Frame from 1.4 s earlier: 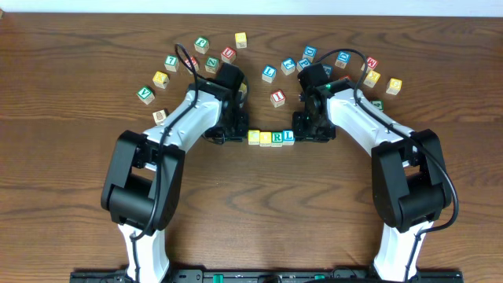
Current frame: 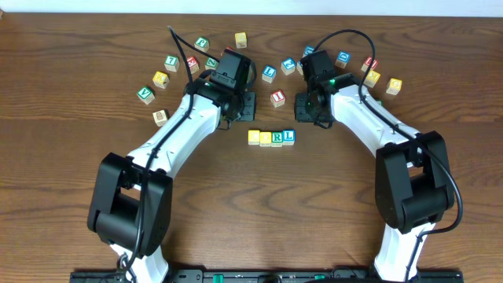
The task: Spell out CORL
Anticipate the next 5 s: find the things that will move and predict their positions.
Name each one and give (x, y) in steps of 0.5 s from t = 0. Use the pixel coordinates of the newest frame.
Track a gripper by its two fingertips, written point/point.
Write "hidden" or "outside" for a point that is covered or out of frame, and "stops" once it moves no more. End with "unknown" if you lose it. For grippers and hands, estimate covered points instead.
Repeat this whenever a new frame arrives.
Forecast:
robot's left gripper: (243, 110)/(244, 111) (246, 116)/(247, 116) (252, 117)/(253, 117) (253, 124)/(255, 124) (253, 128)/(254, 128) (255, 130)/(256, 130) (254, 131)/(256, 131) (254, 131)/(255, 131) (227, 104)/(229, 104) (204, 104)/(206, 103) (202, 103)/(204, 103)
robot's right gripper: (301, 113)/(313, 114) (297, 113)/(315, 113) (296, 113)/(312, 113) (296, 113)/(312, 113) (296, 113)/(312, 113) (296, 113)/(312, 113) (296, 113)/(312, 113) (296, 112)/(312, 113) (291, 110)/(308, 110) (289, 115)/(289, 115) (285, 122)/(285, 122)

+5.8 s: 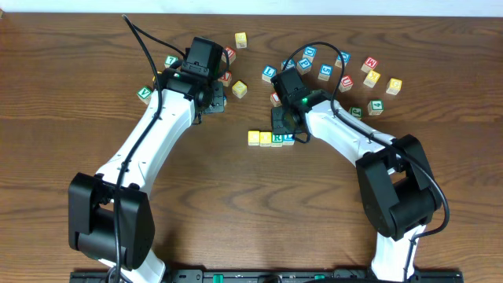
robot's left gripper: (202, 103)/(203, 103) (202, 103)/(203, 103) (202, 103)/(203, 103) (202, 103)/(203, 103) (202, 103)/(203, 103) (202, 103)/(203, 103) (192, 85)/(201, 85) (182, 90)/(207, 89) (186, 90)/(205, 90) (203, 100)/(216, 100) (209, 109)/(220, 109)
robot's right gripper: (285, 124)/(285, 124) (286, 125)/(286, 125) (286, 126)/(286, 126) (286, 127)/(286, 127) (286, 127)/(286, 127) (291, 114)/(292, 114) (330, 92)/(336, 93) (328, 95)/(345, 98) (327, 102)/(345, 105) (319, 120)/(334, 122) (310, 130)/(325, 131)

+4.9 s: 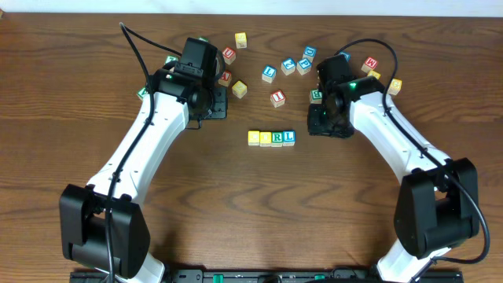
robot's left gripper: (209, 109)/(220, 109) (209, 109)/(220, 109) (209, 109)/(220, 109) (209, 109)/(220, 109) (209, 108)/(220, 108) (209, 107)/(221, 107) (189, 92)/(210, 91) (154, 80)/(198, 75) stops
robot's right gripper: (311, 129)/(325, 131) (308, 131)/(323, 133) (301, 137)/(315, 138) (299, 137)/(313, 139) (296, 139)/(312, 140) (298, 138)/(313, 139) (317, 106)/(339, 108) (328, 92)/(361, 94) (326, 92)/(366, 93) stops

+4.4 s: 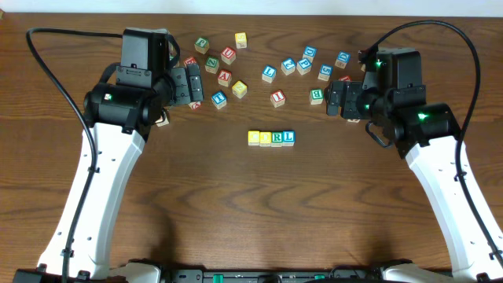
robot's left gripper: (154, 80)/(199, 75) (154, 80)/(198, 75) (154, 80)/(199, 75) (154, 80)/(199, 75) (154, 81)/(198, 75) (154, 81)/(198, 75) (154, 81)/(198, 75) (154, 81)/(198, 75) (154, 80)/(199, 76) (118, 76)/(167, 66) (107, 125)/(157, 119)
robot's right gripper: (326, 92)/(366, 93) (326, 91)/(366, 92) (331, 85)/(373, 87) (376, 85)/(425, 88) (377, 140)/(422, 142) (369, 154)/(412, 156) (362, 160)/(403, 160) stops

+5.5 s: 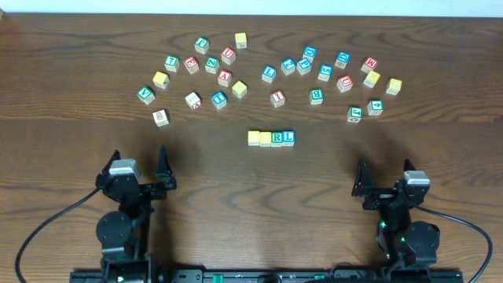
robot's left gripper: (118, 160)/(165, 155) (122, 171)/(168, 167) (117, 174)/(164, 168) stops

